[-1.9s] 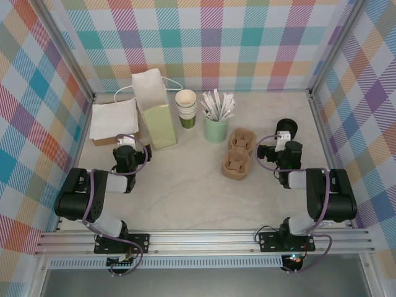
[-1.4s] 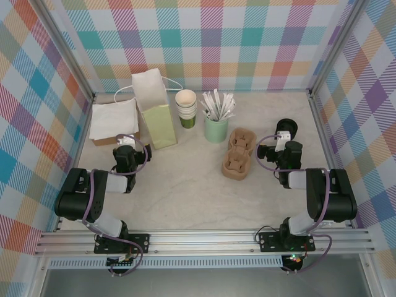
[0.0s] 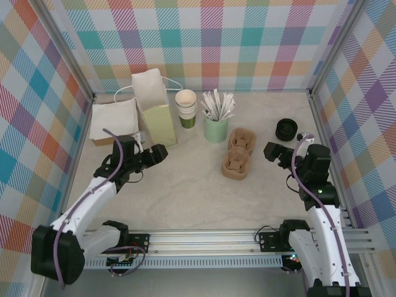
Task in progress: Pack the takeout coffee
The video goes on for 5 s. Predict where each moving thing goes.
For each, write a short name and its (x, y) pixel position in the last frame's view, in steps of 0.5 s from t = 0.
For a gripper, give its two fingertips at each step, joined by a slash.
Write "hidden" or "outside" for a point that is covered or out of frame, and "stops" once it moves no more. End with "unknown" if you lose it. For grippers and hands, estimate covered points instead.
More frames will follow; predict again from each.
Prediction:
green paper bag with white handles: (154, 110) (154, 110) (150, 105) stops
robot's left gripper: (154, 156)/(166, 151) (159, 141)/(169, 136) (145, 136)/(156, 130) (139, 137)/(151, 130) (162, 143)/(175, 136) (182, 127)/(194, 117) (183, 113)/(192, 103) (180, 110)/(187, 100) (177, 107)/(183, 98) (178, 105)/(182, 100) (180, 102)/(180, 102)
robot's right gripper: (268, 144)/(287, 149) (266, 147)/(284, 154) (265, 143)/(283, 151) (252, 129)/(269, 138) (248, 126)/(265, 136) (257, 133)/(276, 143) (259, 137)/(280, 145) (259, 141)/(280, 149) stops

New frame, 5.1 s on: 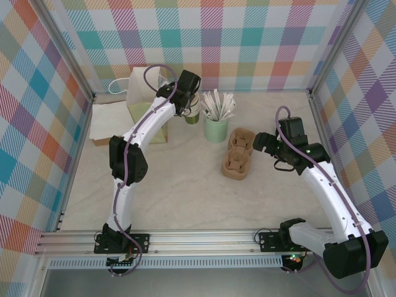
green paper cup: (189, 100) (189, 98) (187, 91) (182, 92) (174, 96) (175, 133) (191, 159) (197, 166) stops
robot's left gripper: (180, 102)/(180, 102) (180, 102)/(180, 102) (177, 94)/(177, 94) (173, 85)/(173, 85) (160, 96)/(160, 96) (163, 139)/(163, 139) (180, 155)/(180, 155) (187, 161)/(187, 161) (182, 163)/(189, 163) (166, 150)/(185, 149) (158, 145)/(180, 144)
robot's right gripper: (258, 142)/(279, 149) (258, 142)/(279, 149) (259, 145)/(280, 151) (261, 146)/(284, 152) (264, 145)/(286, 151) (264, 148)/(287, 153) (264, 149)/(287, 155) (264, 150)/(287, 156) (263, 152)/(287, 158) (268, 152)/(292, 156) (288, 135)/(302, 140)

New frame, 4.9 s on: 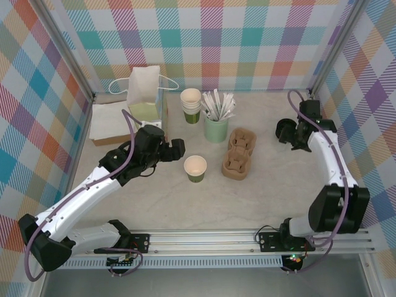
robot's right gripper: (285, 139)/(301, 144) (293, 127)/(304, 131) (292, 125)/(301, 128) (292, 128)/(299, 130) (293, 128)/(298, 130) stops

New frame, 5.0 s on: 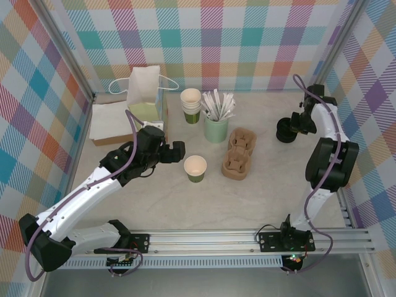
black cup lid: (286, 127) (269, 131) (243, 145) (234, 145) (226, 145) (218, 144) (220, 144) (220, 144) (221, 145) (221, 146) (213, 142)
robot's left gripper: (156, 145)/(180, 146) (178, 143)/(198, 142) (204, 144)/(219, 141) (217, 146)/(231, 143) (221, 145)/(226, 144) (214, 143)/(219, 143) (216, 142)/(220, 142) (218, 142)/(221, 142) (218, 142)/(222, 143) (194, 142)/(210, 143) (176, 147)/(187, 133)
robot's right gripper: (295, 130)/(298, 131) (276, 133)/(278, 134) (248, 146)/(251, 147) (236, 148)/(238, 149) (232, 146)/(235, 146) (235, 140)/(247, 141) (227, 144)/(233, 144) (225, 143)/(228, 143) (226, 144)/(227, 144) (226, 148)/(227, 147) (221, 137)/(223, 136)

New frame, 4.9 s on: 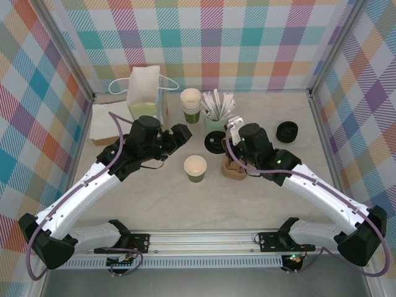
black cup lid: (216, 142) (201, 142) (196, 144) (196, 144) (195, 144) (196, 146) (199, 147) (201, 148) stops
robot's left gripper: (176, 145)/(189, 134) (181, 149)/(185, 132) (190, 150)/(192, 134) (195, 143)/(196, 136) (195, 142)/(196, 139) (197, 143)/(199, 141) (201, 147)/(203, 147) stops
robot's right gripper: (225, 139)/(227, 138) (209, 139)/(211, 137) (203, 142)/(204, 140) (202, 144)/(206, 140) (205, 153)/(216, 142) (216, 164)/(230, 145) (215, 170)/(224, 145) (207, 162)/(212, 136) (203, 161)/(207, 137) (202, 160)/(205, 138) (201, 159)/(204, 140)

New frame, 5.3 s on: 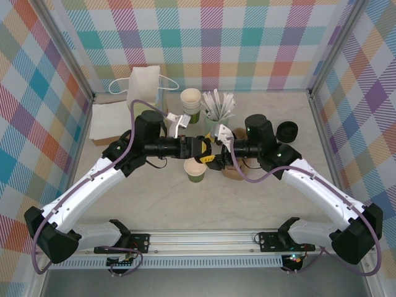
black cup lid: (202, 149) (209, 153) (205, 156) (199, 158) (196, 162) stops
robot's left gripper: (202, 148)/(206, 148) (181, 147)/(196, 146) (146, 169)/(166, 165) (136, 182)/(157, 176) (134, 183)/(155, 177) (134, 183)/(156, 178) (134, 183)/(156, 178) (135, 183)/(157, 177) (136, 183)/(158, 178) stops
robot's right gripper: (201, 159)/(205, 141) (208, 162)/(214, 147) (202, 163)/(211, 150) (194, 164)/(204, 152) (191, 166)/(200, 154) (190, 169)/(200, 157) (190, 170)/(199, 158) (190, 171)/(199, 158) stops

